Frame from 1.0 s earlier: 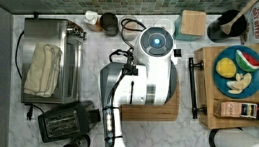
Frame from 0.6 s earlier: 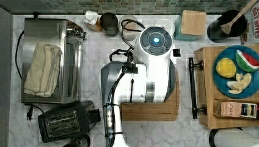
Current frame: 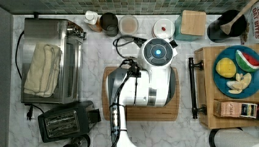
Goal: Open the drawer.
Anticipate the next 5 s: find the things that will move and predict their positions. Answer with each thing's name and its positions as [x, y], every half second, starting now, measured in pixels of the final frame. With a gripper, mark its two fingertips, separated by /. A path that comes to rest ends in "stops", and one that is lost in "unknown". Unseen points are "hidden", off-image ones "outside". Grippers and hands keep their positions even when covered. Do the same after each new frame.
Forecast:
wooden drawer with black handle: [225, 87] [225, 87] [225, 87] [225, 87] [225, 87] [225, 87] [225, 87] [225, 87] [224, 87] [215, 87] [201, 88]
gripper: [157, 68]/[137, 63] [179, 67]/[158, 67] [208, 71]/[187, 68] [214, 80]/[194, 76] [208, 78]/[189, 74] [205, 77]/[187, 74] [201, 84]/[183, 82] [200, 86]/[183, 83] [196, 86]/[179, 84] [186, 88]/[169, 85] [171, 87]/[155, 83]

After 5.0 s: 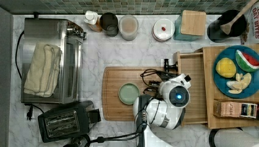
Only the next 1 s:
wooden drawer with black handle: [201, 88] [186, 89] [183, 89]
gripper: [171, 87]/[155, 83] [152, 87]/[136, 83] [152, 88]/[137, 84]

